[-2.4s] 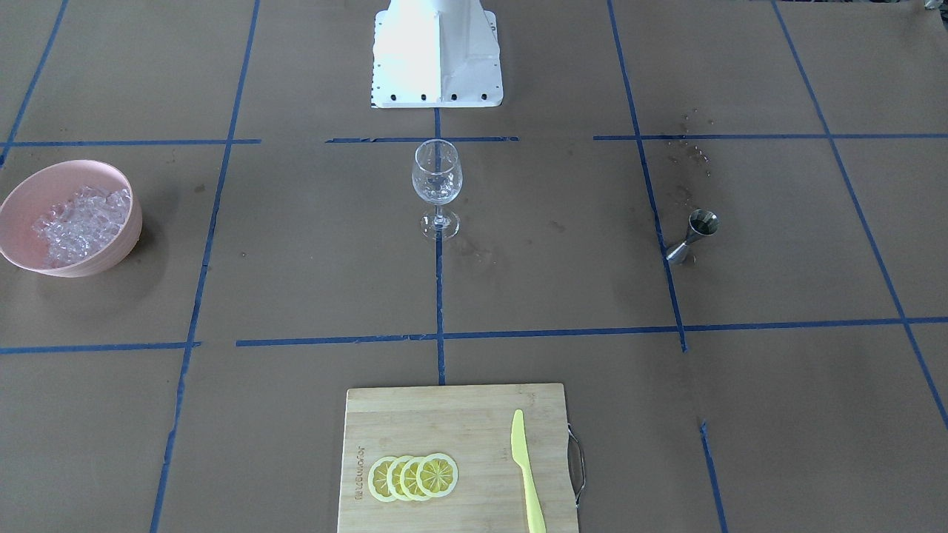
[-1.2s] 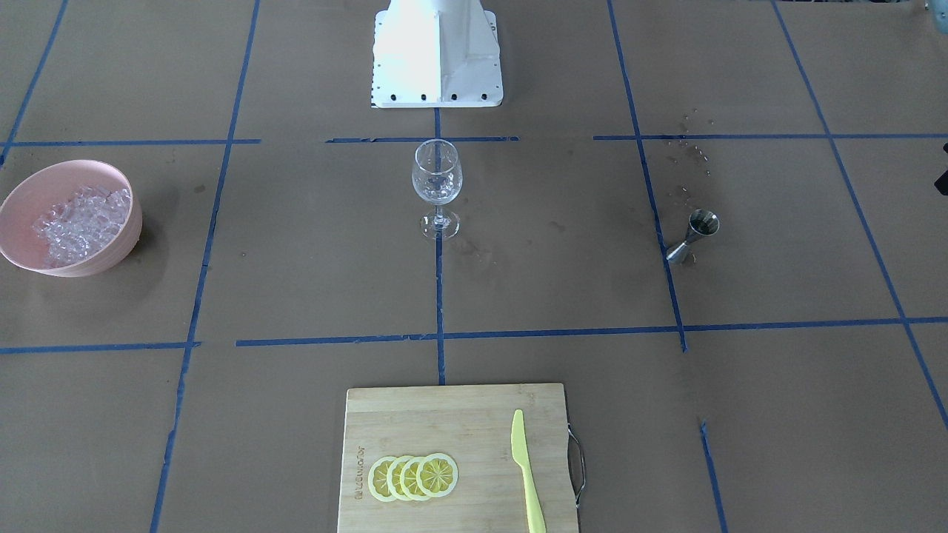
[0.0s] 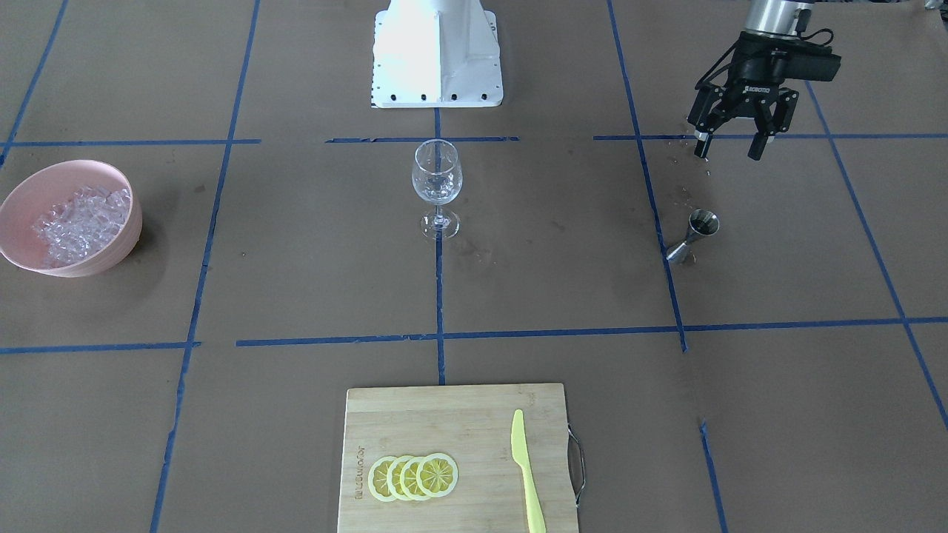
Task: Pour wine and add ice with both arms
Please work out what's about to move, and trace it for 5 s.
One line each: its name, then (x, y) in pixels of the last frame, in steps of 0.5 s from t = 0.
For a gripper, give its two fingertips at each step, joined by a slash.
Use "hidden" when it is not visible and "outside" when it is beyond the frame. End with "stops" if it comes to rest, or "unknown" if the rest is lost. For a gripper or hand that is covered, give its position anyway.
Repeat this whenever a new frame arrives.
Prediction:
steel jigger: (693, 235) (693, 235) (693, 235) (693, 235) (693, 235) (693, 236) (694, 235) (696, 227) (649, 215) (602, 203) (568, 191)
robot's left gripper: (752, 159)/(702, 157) (732, 178)/(683, 181) (723, 210)/(675, 215) (704, 232)/(661, 238) (704, 240)/(666, 246) (703, 243)/(671, 249) (698, 248)/(686, 250) (698, 242)/(686, 243) (638, 234)/(625, 234) (600, 224)/(584, 223) (581, 210)/(565, 210)
robot's right gripper: outside outside outside outside outside outside outside outside outside outside (24, 239)/outside

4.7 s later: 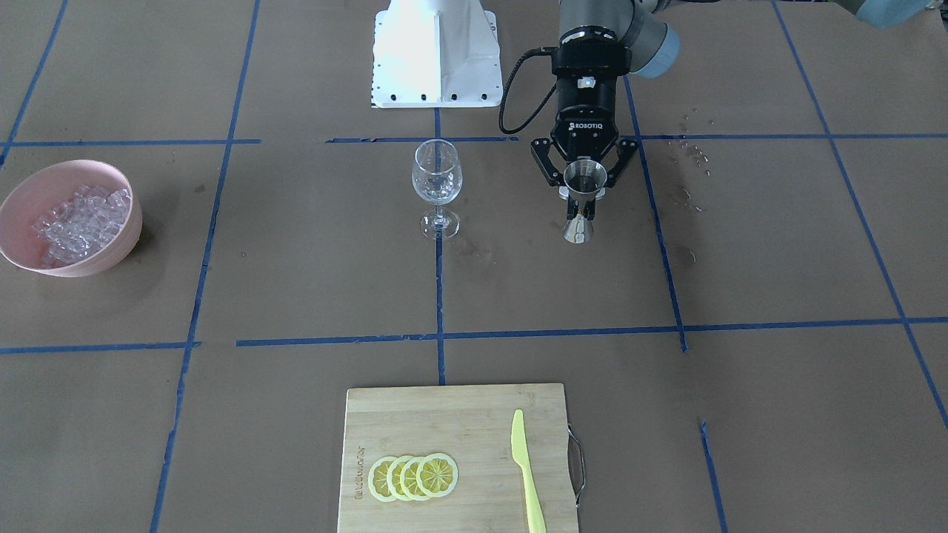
steel jigger: (582, 198) (557, 185) (533, 172) (512, 159) (495, 148) (483, 139) (472, 131) (478, 137) (485, 142) stops
robot's left gripper: (592, 219)/(576, 218) (567, 205)/(552, 203) (541, 193)/(526, 190) (521, 180)/(507, 177) (502, 161)/(490, 159) (487, 148)/(476, 148) (479, 142)/(471, 144) (488, 145)/(481, 149) (493, 154)/(488, 158) (495, 150)/(492, 155) (495, 145)/(495, 152)
robot's right gripper: outside (46, 233)/outside (76, 218)/(23, 214) (92, 219)/(39, 215) (103, 218)/(51, 214) stops

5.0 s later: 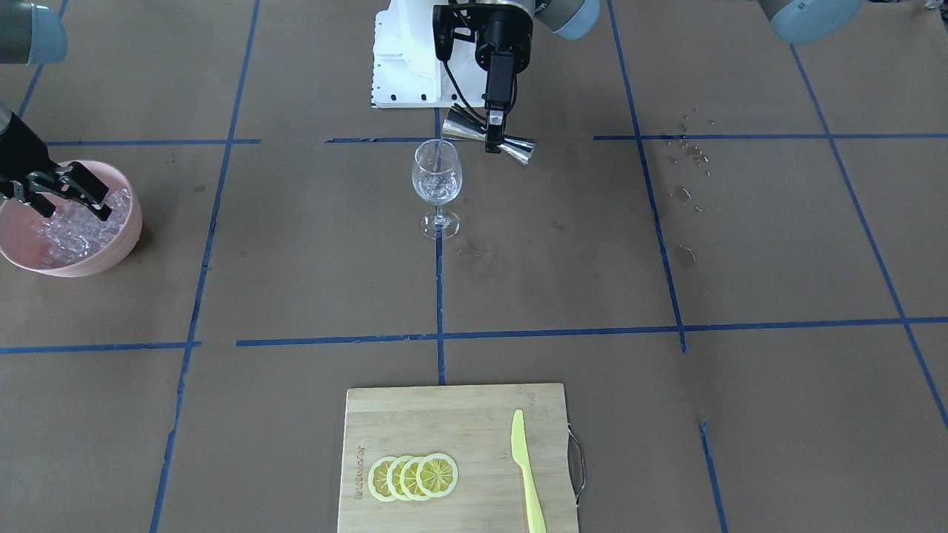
steel jigger: (489, 138) (485, 139) (496, 136) (510, 135) (524, 143) (538, 154) (554, 161) (571, 167) (581, 172) (583, 176) (585, 180)
robot's left gripper: (495, 145)/(495, 152) (491, 147)/(491, 154) (499, 143)/(497, 150) (520, 144)/(516, 152) (539, 153)/(531, 160) (552, 169)/(540, 172) (587, 182)/(574, 186) (592, 184)/(579, 188) (594, 186)/(581, 190) (596, 190)/(583, 193) (601, 195)/(588, 198)
robot's right gripper: (106, 218)/(54, 215) (106, 218)/(54, 215) (104, 219)/(51, 216) (93, 216)/(38, 214) (92, 210)/(37, 210) (97, 208)/(42, 208) (108, 208)/(54, 208) (114, 209)/(60, 209) (115, 211)/(64, 210) (118, 209)/(69, 209) (123, 205)/(79, 205)

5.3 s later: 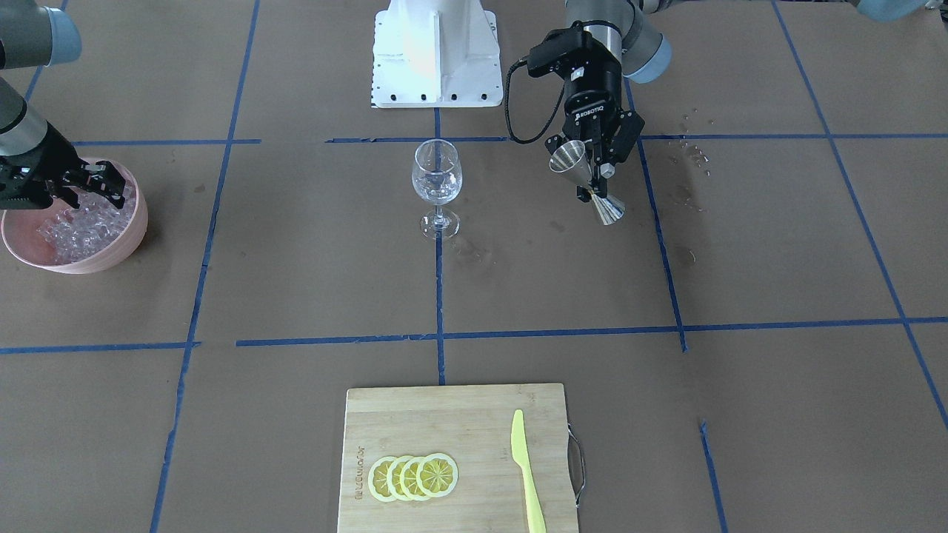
steel jigger: (587, 182) (587, 182) (587, 182) (586, 182) (585, 183) (614, 193) (647, 203) (679, 205) (705, 208) (709, 217) (713, 226)
clear ice cube: (96, 204) (96, 204) (96, 204) (89, 204) (73, 206) (69, 210) (75, 214) (112, 216) (154, 214) (209, 200) (265, 185)
robot's left gripper: (601, 196)/(587, 199) (600, 196)/(587, 199) (600, 196)/(587, 199) (600, 196)/(587, 199) (599, 197)/(585, 200) (614, 206)/(600, 208) (663, 220)/(650, 221) (697, 218)/(683, 219) (705, 223)/(692, 223) (712, 233)/(700, 234) (718, 243)/(707, 244)
robot's right gripper: (123, 205)/(81, 205) (115, 207)/(92, 207) (114, 207)/(92, 207) (111, 207)/(88, 207) (92, 209)/(68, 209) (81, 213)/(57, 214) (91, 213)/(66, 216) (116, 214)/(92, 217) (177, 214)/(155, 219) (258, 196)/(237, 202) (304, 178)/(283, 185)

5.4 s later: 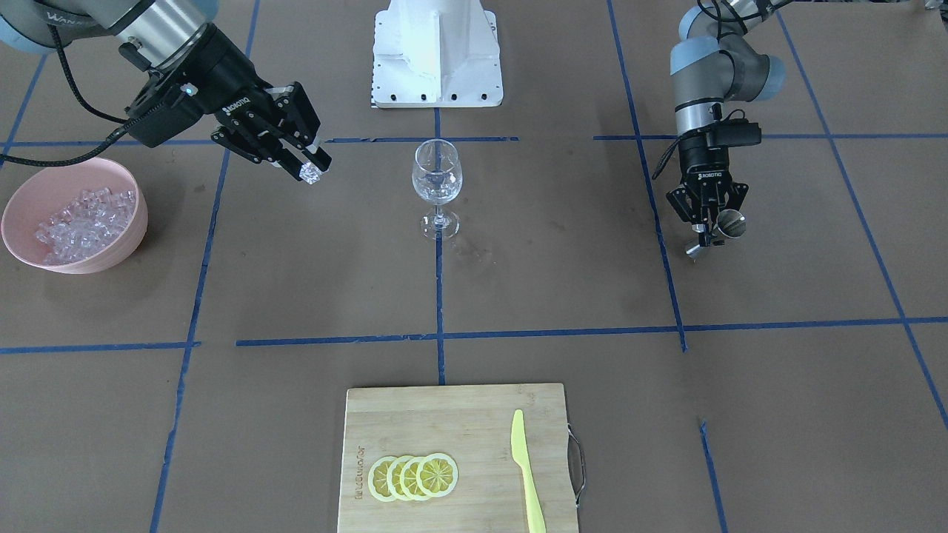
steel jigger: (717, 234) (709, 233) (701, 231) stops
clear ice cube: (310, 173) (318, 171) (327, 168) (339, 164) (358, 158) (378, 151) (402, 148) (421, 147) (436, 154) (438, 184) (438, 184)
robot's left gripper: (718, 245)/(707, 246) (711, 244)/(700, 245) (701, 242)/(690, 243) (703, 241)/(685, 242) (717, 234)/(672, 237) (713, 225)/(664, 227) (717, 215)/(668, 215) (719, 212)/(669, 212) (720, 212)/(670, 211) (721, 204)/(671, 202) (731, 187)/(678, 181)
robot's right gripper: (327, 169)/(306, 178) (335, 166)/(314, 175) (345, 164)/(324, 173) (356, 161)/(335, 170) (375, 155)/(354, 165) (397, 148)/(376, 158) (434, 138)/(412, 148) (452, 140)/(430, 150) (453, 144)/(430, 154) (460, 133)/(409, 155) (439, 140)/(385, 158)

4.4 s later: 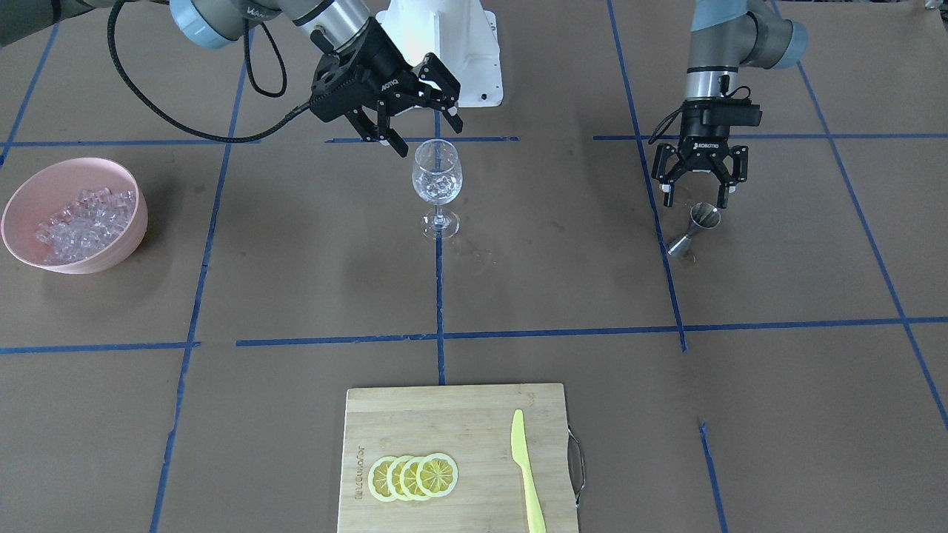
robot's left gripper: (720, 207)/(670, 206) (730, 188)/(678, 183) (748, 171)/(691, 163) (776, 176)/(714, 166) (816, 195)/(743, 189) (936, 232)/(857, 221) outside outside outside outside outside
robot's right gripper: (461, 133)/(410, 155) (443, 138)/(390, 157) (396, 161)/(338, 175) (313, 197)/(249, 209) (198, 237)/(125, 250) (42, 264)/outside outside outside outside outside outside

